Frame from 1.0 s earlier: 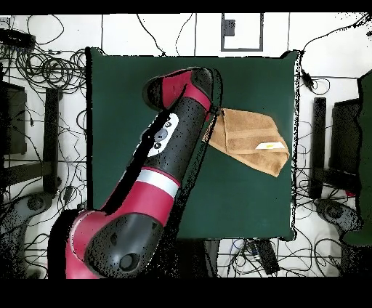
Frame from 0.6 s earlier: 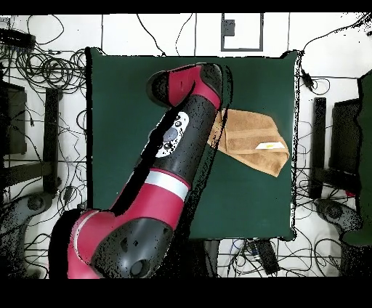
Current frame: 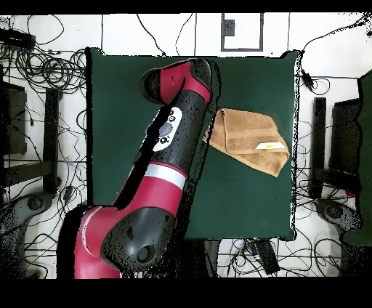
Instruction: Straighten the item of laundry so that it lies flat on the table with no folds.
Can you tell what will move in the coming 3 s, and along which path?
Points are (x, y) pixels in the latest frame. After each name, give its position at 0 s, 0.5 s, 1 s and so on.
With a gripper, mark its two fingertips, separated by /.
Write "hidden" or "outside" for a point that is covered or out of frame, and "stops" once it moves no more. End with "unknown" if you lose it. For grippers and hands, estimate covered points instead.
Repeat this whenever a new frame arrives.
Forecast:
gripper: (216, 109)/(216, 109) (212, 122)/(212, 122) (213, 131)/(213, 131) (213, 130)/(213, 130) (212, 129)/(212, 129) (208, 127)/(208, 127) (207, 124)/(207, 124)

